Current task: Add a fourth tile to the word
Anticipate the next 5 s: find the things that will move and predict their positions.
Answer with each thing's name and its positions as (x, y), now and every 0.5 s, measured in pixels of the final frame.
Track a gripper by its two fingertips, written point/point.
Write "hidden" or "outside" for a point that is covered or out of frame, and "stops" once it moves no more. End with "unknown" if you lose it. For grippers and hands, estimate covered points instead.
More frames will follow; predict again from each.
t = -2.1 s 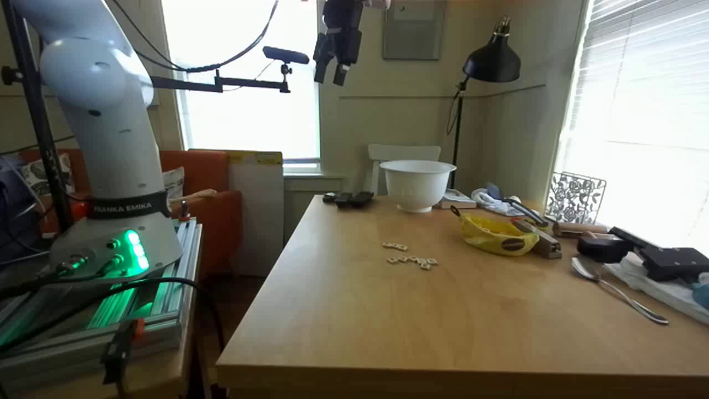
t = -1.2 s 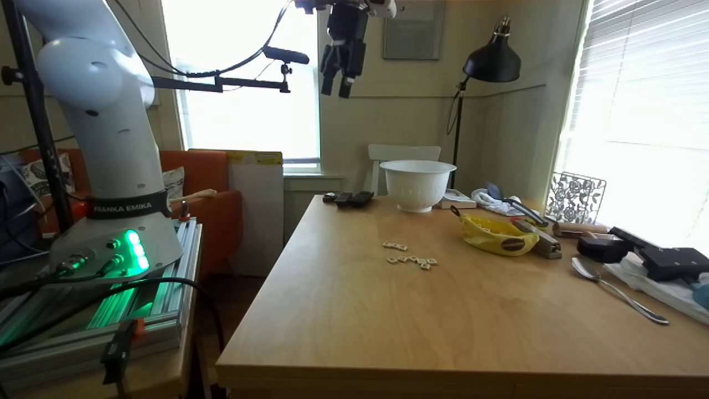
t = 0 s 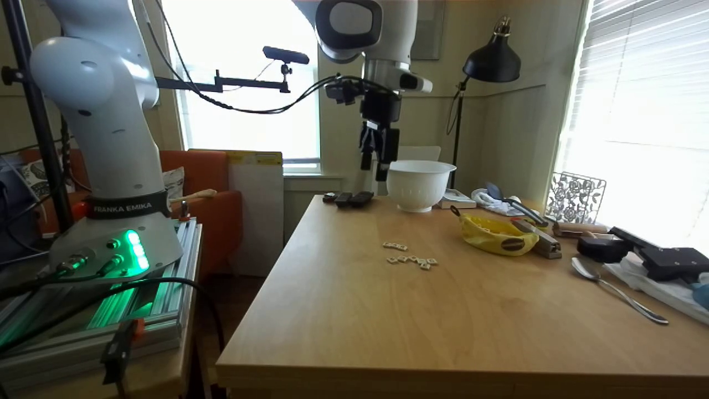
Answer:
gripper: (382, 181)/(368, 171) (399, 184)/(384, 175) (412, 210)/(399, 200) (417, 228)/(404, 217) (421, 237)/(408, 225) (423, 239)/(413, 230) (417, 247)/(414, 244) (415, 251)/(415, 250) (424, 259)/(424, 259) (430, 266)/(430, 266) (437, 268)/(437, 268)

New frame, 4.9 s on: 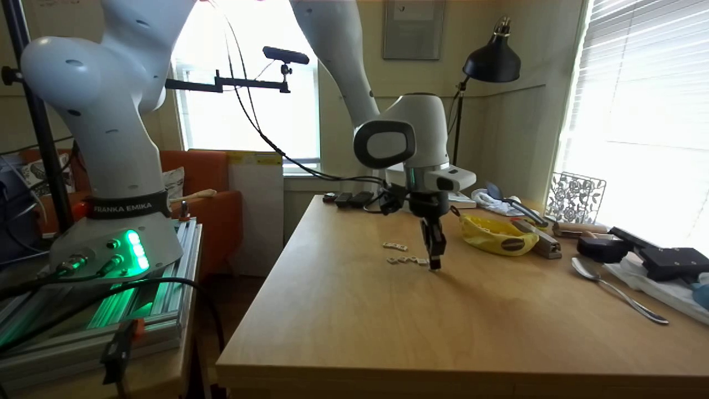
small cream letter tile: (433, 269) (439, 268) (446, 267) (444, 264) (441, 260) (437, 259) (431, 258) (425, 257) (419, 255) stops
gripper: (436, 268)/(436, 267) (447, 268)/(447, 268) (449, 266)/(449, 266) (445, 261)/(445, 261) (442, 257)/(442, 257) (439, 256)/(439, 256) (433, 256)/(433, 256) (426, 254)/(426, 254) (420, 252)/(420, 252) stops

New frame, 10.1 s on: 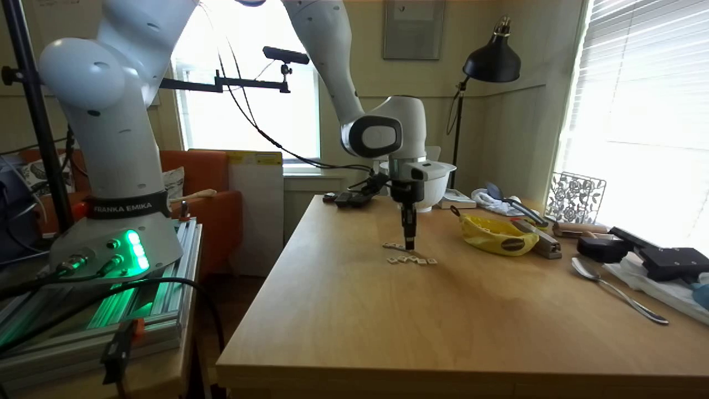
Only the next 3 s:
gripper: (410, 248)/(410, 248) (411, 248)/(411, 248) (422, 245)/(422, 245) (427, 231)/(427, 231) (411, 213)/(411, 213) (404, 206)/(404, 205) (401, 201)/(398, 200)

